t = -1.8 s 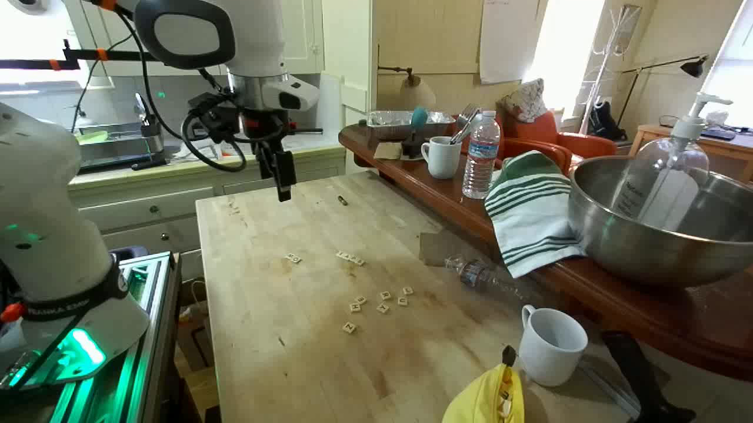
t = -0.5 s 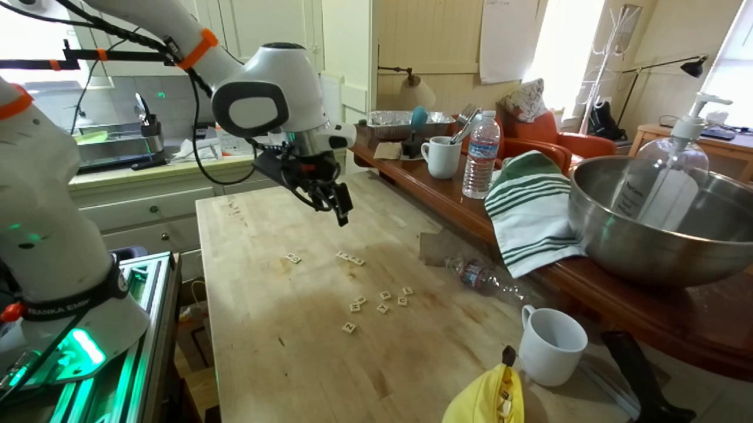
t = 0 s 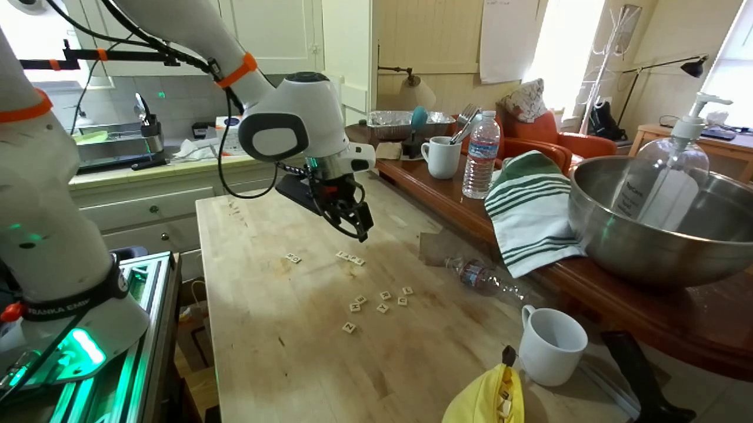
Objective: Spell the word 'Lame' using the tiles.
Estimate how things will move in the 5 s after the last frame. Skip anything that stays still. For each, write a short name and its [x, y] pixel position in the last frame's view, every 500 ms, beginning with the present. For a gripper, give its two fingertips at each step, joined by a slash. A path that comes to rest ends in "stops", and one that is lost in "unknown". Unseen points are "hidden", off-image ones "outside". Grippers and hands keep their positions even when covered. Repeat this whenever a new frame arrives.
gripper: [363, 239]/[338, 226] [367, 242]/[343, 229] [370, 263]/[354, 253] [366, 259]/[363, 258] [367, 261]/[367, 260] [367, 258]/[367, 258] [368, 261]/[368, 261] [380, 273]/[380, 273] [375, 264]/[374, 264] [365, 260]/[365, 259] [366, 256]/[365, 255]

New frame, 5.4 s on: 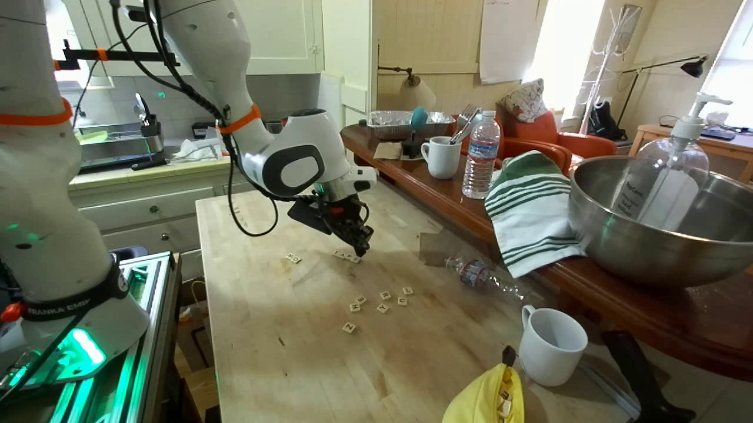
cream letter tile: [356, 260] [356, 260] [360, 262] [369, 269] [384, 290] [387, 298] stops
gripper: [362, 254]/[362, 254] [359, 255]/[359, 255] [359, 257]/[359, 257] [371, 265]/[371, 265] [386, 286]/[386, 286] [390, 297]/[390, 297] [388, 286]/[387, 286] [377, 289]/[377, 288] [371, 292]/[371, 291] [366, 294]/[366, 294] [362, 294]/[362, 294]

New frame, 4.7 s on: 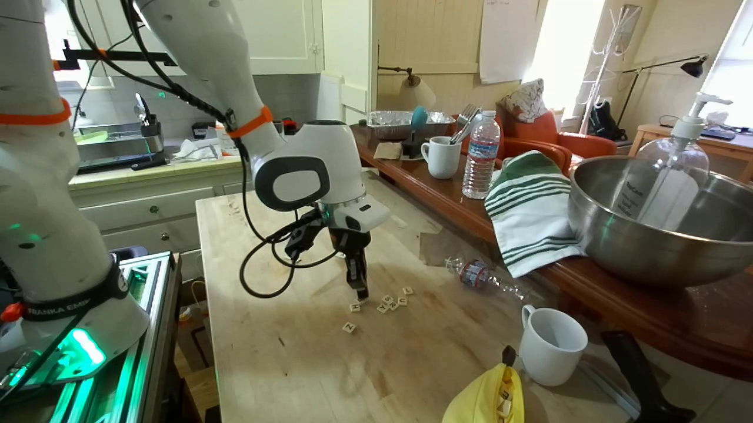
cream letter tile: [360, 300] [360, 300] [360, 300] [362, 300] [364, 296] [366, 292] [368, 287] [369, 283] stops
gripper: [364, 296]/[364, 296] [361, 292]/[361, 291] [362, 290]/[362, 290] [364, 294]/[364, 294] [364, 296]/[364, 296] [366, 292]/[366, 291] [372, 283]/[371, 282] [371, 277]/[370, 277] [370, 276]/[370, 276] stops

